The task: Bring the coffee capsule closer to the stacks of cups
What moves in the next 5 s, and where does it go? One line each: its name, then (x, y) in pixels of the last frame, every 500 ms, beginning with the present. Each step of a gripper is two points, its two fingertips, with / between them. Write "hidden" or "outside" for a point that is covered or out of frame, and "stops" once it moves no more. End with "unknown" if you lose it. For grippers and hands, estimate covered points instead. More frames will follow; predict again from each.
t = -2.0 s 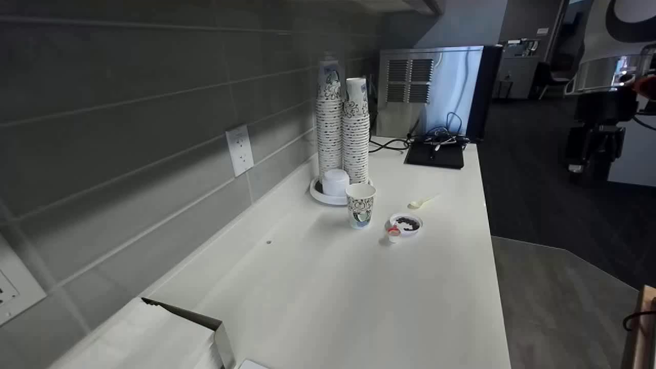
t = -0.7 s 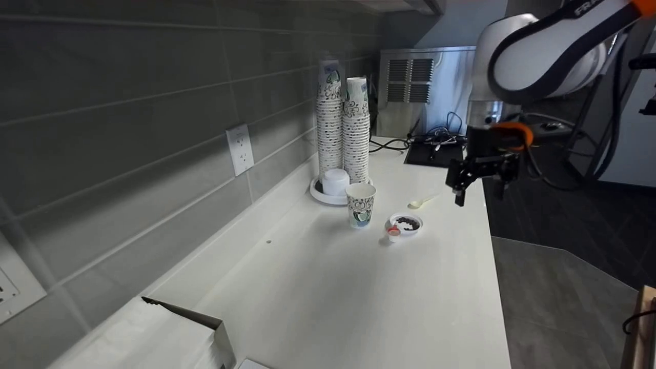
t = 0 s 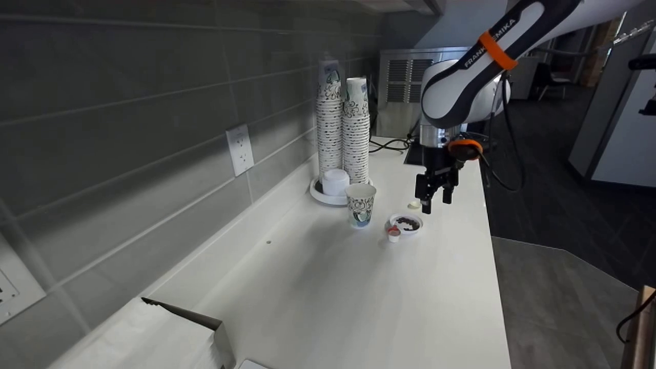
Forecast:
gripper: (447, 203)/(428, 212) (439, 205)/(422, 213) (423, 208)/(417, 213) (409, 222)/(414, 227) (404, 224)/(408, 228) (401, 218)/(403, 222) (398, 223)/(399, 226) (396, 226)/(396, 229) stops

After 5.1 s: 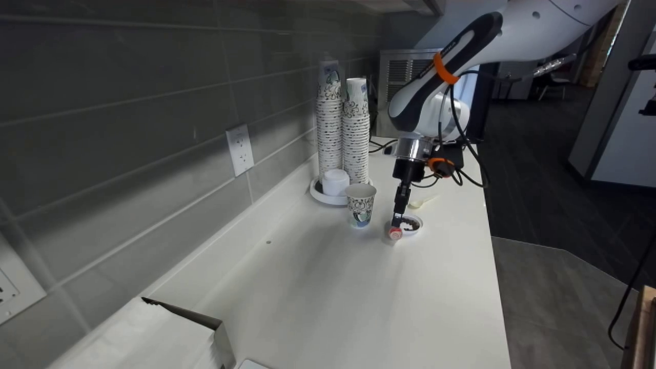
small white capsule with red lid: (395, 235) (396, 217) (397, 199) (398, 181) (405, 168) (422, 162) (421, 161) (420, 162) (417, 164) (413, 168) (415, 175)
gripper: (397, 227)/(397, 227) (403, 218)/(403, 218) (412, 196)/(412, 196) (401, 176)/(401, 176) (412, 165)/(412, 165) (431, 160)/(430, 160) (428, 158)/(427, 158) (430, 156)/(430, 156) (421, 159)/(420, 159) (419, 166)/(418, 165) (421, 173)/(415, 161)

